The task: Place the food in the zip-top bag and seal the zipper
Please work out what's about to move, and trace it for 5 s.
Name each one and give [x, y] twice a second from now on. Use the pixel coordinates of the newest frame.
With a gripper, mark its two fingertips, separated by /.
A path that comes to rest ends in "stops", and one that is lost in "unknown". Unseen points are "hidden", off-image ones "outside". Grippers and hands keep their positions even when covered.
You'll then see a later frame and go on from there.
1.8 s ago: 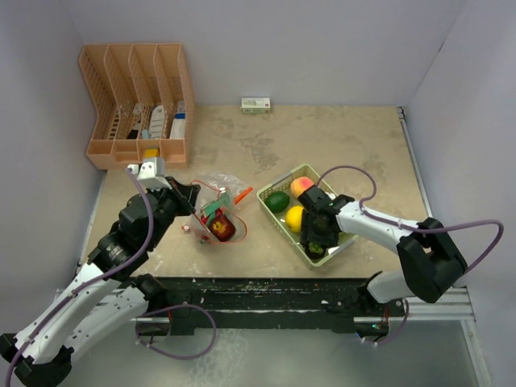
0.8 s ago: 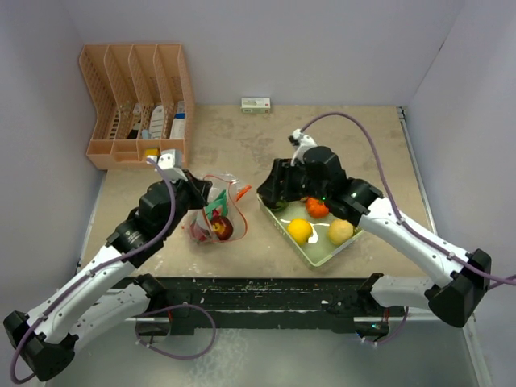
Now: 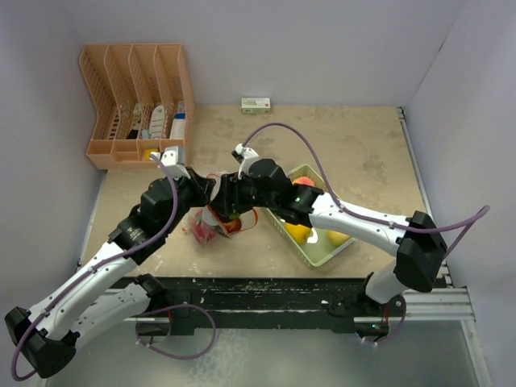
clear zip-top bag with orange zipper: [219, 212] [219, 210] [221, 209] [221, 210] [226, 201] [224, 197] [235, 204] [233, 206] [251, 212] [254, 207] [254, 206]
dark purple mangosteen: [229, 212] [230, 199] [223, 197] [226, 201] [223, 195] [220, 195] [232, 201] [229, 205] [245, 225] [249, 216] [244, 213]
dark red apple: [231, 223] [235, 211] [234, 216] [230, 225] [228, 219] [227, 217] [242, 222] [239, 224] [263, 218] [267, 214] [264, 212]
pink and green dragon fruit: [205, 226] [210, 225] [210, 225] [211, 223] [236, 213] [236, 208] [233, 215] [227, 214] [232, 219] [235, 216] [234, 213]
robot's left gripper: [214, 179]/[214, 179] [212, 179]/[212, 179] [213, 179]/[213, 179] [209, 181]/[209, 181] [207, 182]/[207, 182] [200, 182]/[200, 182] [228, 196]/[237, 197] [190, 171]/[216, 184] [191, 169]/[218, 188] [219, 183]/[231, 216] [235, 188]/[243, 216]
robot's right gripper: [211, 206]/[225, 200] [213, 188]/[238, 183] [223, 185]/[249, 179] [234, 211]/[254, 204] [237, 193]/[237, 193] [234, 179]/[234, 179] [234, 187]/[234, 187] [233, 187]/[233, 187] [245, 184]/[245, 184] [243, 178]/[243, 178] [242, 178]/[242, 178]

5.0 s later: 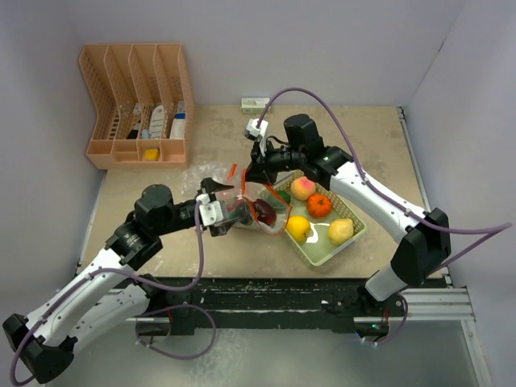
robot's left gripper: [235, 188]/[243, 216] [238, 187]/[243, 203] [238, 189]/[238, 190] [227, 185]/[227, 186] [230, 190]/[230, 190] [232, 189]/[232, 189] [231, 188]/[231, 189] [228, 184]/[234, 195] [236, 187]/[236, 187] [235, 190]/[235, 190] [236, 196]/[236, 196]
robot's right gripper: [242, 178]/[242, 178] [242, 178]/[242, 178] [243, 178]/[243, 178] [256, 186]/[259, 173] [244, 199]/[243, 167] [236, 207]/[233, 178] [234, 190]/[234, 189] [236, 190]/[236, 190] [238, 193]/[238, 193] [246, 195]/[245, 182] [236, 196]/[234, 186]

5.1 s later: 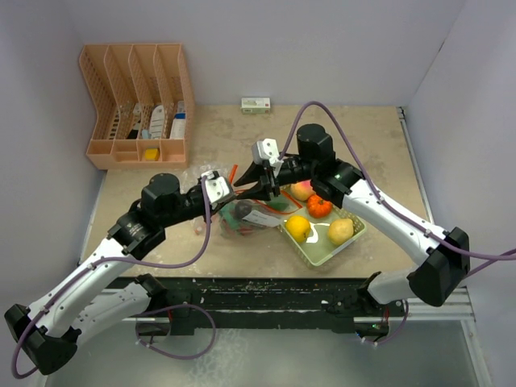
clear zip-top bag with orange zipper: [252, 211] [252, 211] [252, 211] [249, 211] [241, 210] [237, 211] [244, 215] [251, 220] [256, 220] [257, 216] [240, 204]
dark purple mangosteen: [243, 210] [243, 210] [243, 210] [241, 209] [238, 206] [237, 208] [243, 211] [248, 215] [250, 216] [249, 211] [229, 198]
dark red apple: [257, 219] [257, 219] [257, 219] [256, 217] [252, 213] [242, 224] [244, 229] [251, 233] [256, 233] [256, 227] [242, 214]
pink and green dragon fruit: [233, 219] [233, 219] [233, 219] [232, 221] [228, 225] [221, 221] [228, 222] [235, 227] [240, 229] [240, 225] [221, 216]
robot's left gripper: [236, 196]/[236, 196] [237, 197]/[237, 197] [237, 196]/[237, 196] [237, 196]/[237, 196] [223, 185]/[223, 185] [187, 161]/[187, 161] [233, 173]/[240, 191] [239, 169]/[241, 188] [246, 184]/[247, 190] [242, 185]/[242, 185] [220, 176]/[220, 176]
robot's right gripper: [236, 196]/[234, 186] [233, 197]/[231, 186] [231, 195]/[229, 188] [231, 193]/[230, 192] [234, 186]/[234, 184] [249, 183]/[249, 181] [249, 190]/[249, 189] [252, 194]/[251, 192] [252, 194]/[252, 193] [251, 188]/[251, 186] [254, 185]/[254, 183]

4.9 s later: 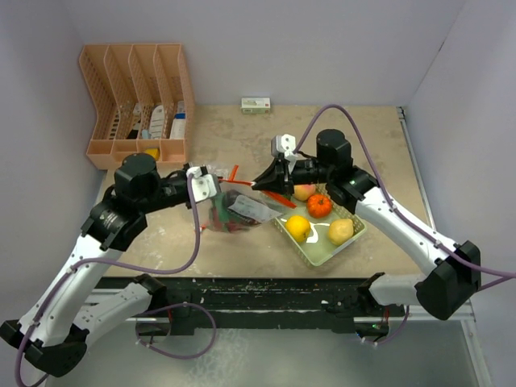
clear zip-top bag with orange zipper: [244, 206] [215, 194] [208, 193] [181, 169] [148, 190] [178, 208] [185, 212] stops
dark purple mangosteen: [232, 200] [209, 186] [196, 184] [171, 165] hidden [189, 219] stops
dark red apple: [245, 215] [223, 202] [215, 200] [193, 170] hidden [177, 201] stops
pink and green dragon fruit: [224, 217] [201, 209] [190, 211] [173, 194] [144, 212] [163, 224] [167, 227] stops
robot's left gripper: [223, 178]/[223, 178] [192, 164]/[192, 164] [176, 160]/[176, 160] [138, 143]/[138, 143] [106, 157]/[146, 154] [137, 149]/[175, 154] [139, 151]/[176, 157] stops
robot's right gripper: [253, 185]/[253, 183] [258, 183]/[258, 182] [258, 186]/[260, 175] [251, 178]/[264, 157] [241, 173]/[255, 160] [232, 173]/[249, 167] [238, 175]/[248, 171] [236, 186]/[246, 182] [238, 182]/[252, 175] [239, 190]/[254, 183] [231, 190]/[243, 184]

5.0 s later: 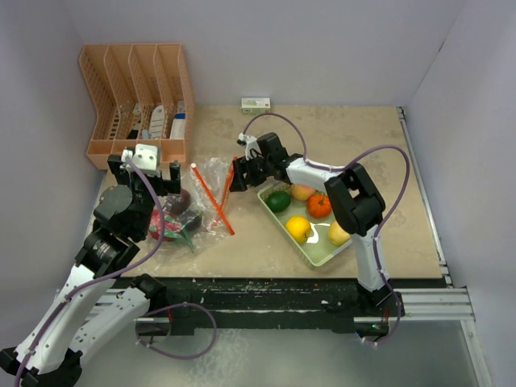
clear zip-top bag with orange zipper: [211, 189] [214, 189] [213, 189] [211, 186] [212, 182] [216, 178] [220, 174] [224, 170] [227, 167] stops
robot's left gripper: [138, 154]/[175, 159] [139, 154]/[176, 160] [140, 154]/[177, 160] [140, 154]/[177, 160] [146, 153]/[182, 161] [177, 156]/[207, 169] [198, 160]/[223, 171] [209, 162]/[231, 171] [216, 168]/[235, 176] [218, 167]/[235, 174] [224, 164]/[224, 164]
robot's right gripper: [231, 190]/[243, 184] [238, 194]/[251, 188] [233, 191]/[245, 185] [227, 186]/[239, 181] [223, 176]/[227, 174] [225, 164]/[225, 164] [233, 159]/[233, 159] stops

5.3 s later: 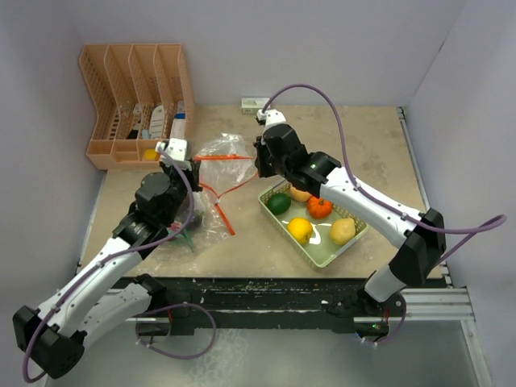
clear zip-top bag with orange zipper: [225, 163] [216, 167] [203, 180] [209, 184] [213, 185] [214, 185] [213, 185] [214, 185] [217, 185] [223, 182] [227, 177]
yellow lemon: [300, 231] [300, 231] [300, 231] [300, 231] [304, 234] [306, 236] [308, 240] [302, 209] [262, 191] [242, 182] [245, 180]
robot's left gripper: [196, 158]/[196, 158] [180, 169]/[180, 169] [182, 165]/[182, 165] [196, 170]/[196, 170] [198, 170]/[198, 170] [197, 171]/[197, 171] [196, 171]/[196, 171] [196, 171]/[196, 171] [206, 173]/[206, 173] [214, 170]/[214, 170] [221, 165]/[221, 165]
robot's right gripper: [260, 162]/[260, 162] [253, 172]/[267, 166] [262, 192]/[284, 181] [292, 214]/[320, 218] [290, 227]/[317, 232] [292, 226]/[319, 230] [295, 239]/[318, 241] [287, 206]/[310, 208] [234, 179]/[251, 174] [218, 175]/[235, 172] [236, 174]/[258, 174]

